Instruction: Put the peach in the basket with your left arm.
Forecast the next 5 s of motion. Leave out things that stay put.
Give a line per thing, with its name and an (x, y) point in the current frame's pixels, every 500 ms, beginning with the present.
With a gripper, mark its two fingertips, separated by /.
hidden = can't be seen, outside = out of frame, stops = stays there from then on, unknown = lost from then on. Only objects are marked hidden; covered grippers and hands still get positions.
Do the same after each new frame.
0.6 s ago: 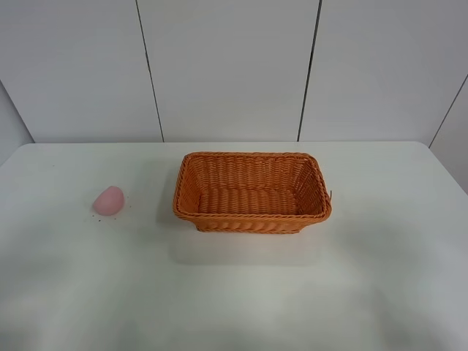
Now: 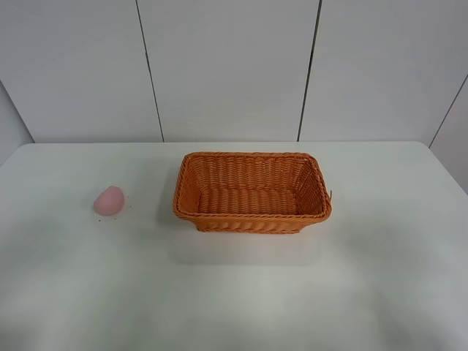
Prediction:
pink peach: (109, 201) (109, 201) (109, 201) (109, 201) (108, 202) (106, 201) (102, 173) (128, 141) (200, 145) (217, 169) (235, 194)
black robot gripper: outside outside (44, 159)/(82, 159) (76, 184)/(108, 184) (90, 197)/(121, 198) (95, 200)/(119, 203) (96, 171)/(106, 176) (120, 138)/(132, 144) (192, 141)/(203, 148) (206, 160)/(226, 170) (220, 178)/(248, 192)

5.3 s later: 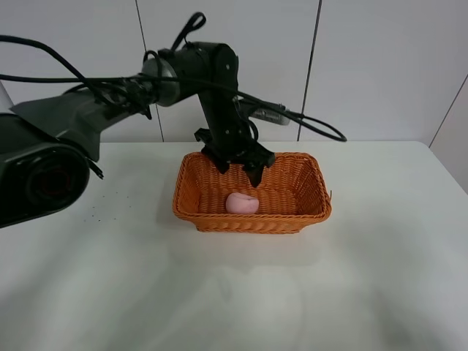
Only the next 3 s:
black robot gripper: (223, 173)/(255, 186) (198, 146)/(231, 156) (119, 138)/(151, 142) (76, 141)/(110, 141) (49, 157)/(85, 156) (0, 211)/(33, 211) outside

